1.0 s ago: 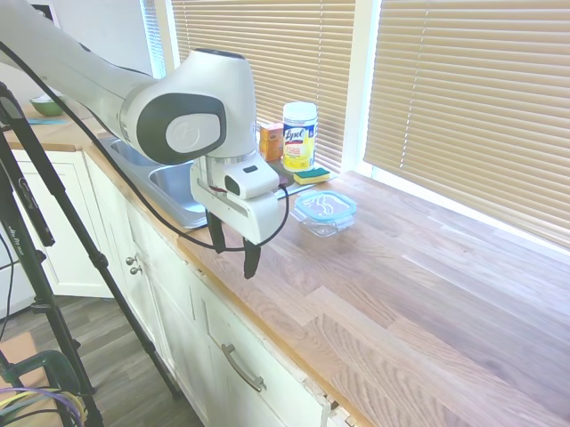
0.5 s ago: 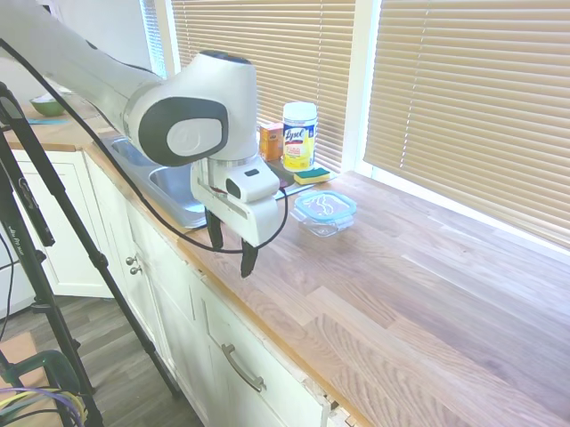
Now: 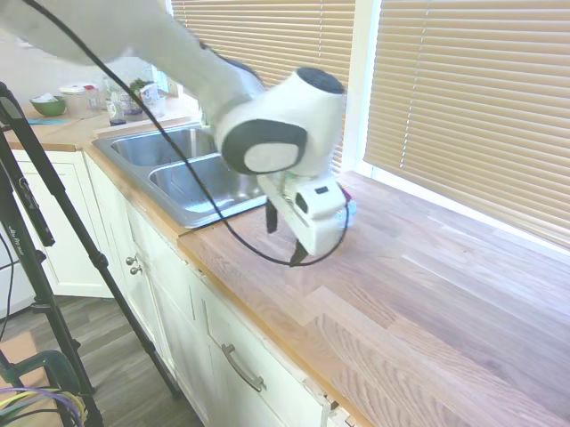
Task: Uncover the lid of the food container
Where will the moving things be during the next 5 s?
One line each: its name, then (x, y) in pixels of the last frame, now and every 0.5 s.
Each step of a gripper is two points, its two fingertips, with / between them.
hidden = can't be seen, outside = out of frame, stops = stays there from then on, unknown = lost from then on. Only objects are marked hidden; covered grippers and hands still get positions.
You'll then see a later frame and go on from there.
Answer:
clear lid with blue rim: (325, 206) (325, 206) (325, 206) (325, 206) (325, 206) (325, 206) (325, 206) (325, 206) (325, 203) (322, 192) (311, 179)
gripper: (294, 262)/(274, 233) (334, 247)/(316, 217) (355, 235)/(341, 204) (354, 239)/(344, 206) (348, 234)/(338, 203) (349, 234)/(340, 202) (348, 231)/(341, 203) (346, 224)/(342, 209) (349, 212)/(348, 209) (346, 184)/(346, 184) (322, 156)/(322, 156)

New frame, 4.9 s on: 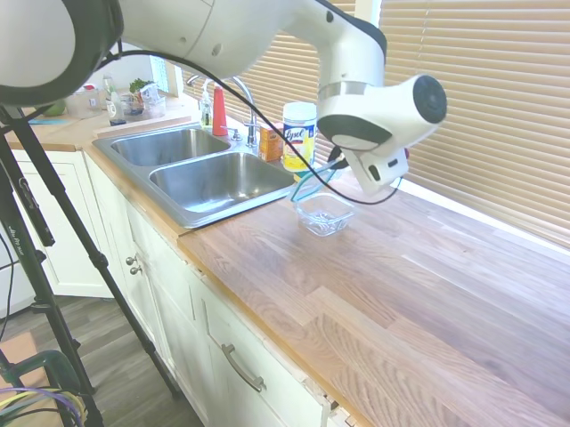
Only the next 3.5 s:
clear lid with blue rim: (315, 181) (298, 176) (281, 177) (273, 191) (248, 209) (245, 231) (254, 241) (254, 241)
gripper: (329, 163)/(329, 163) (305, 147)/(305, 147) (287, 147)/(287, 147) (277, 162)/(277, 162) (243, 183)/(243, 183) (221, 209)/(221, 209) (230, 229)/(230, 229) (230, 228)/(230, 228)

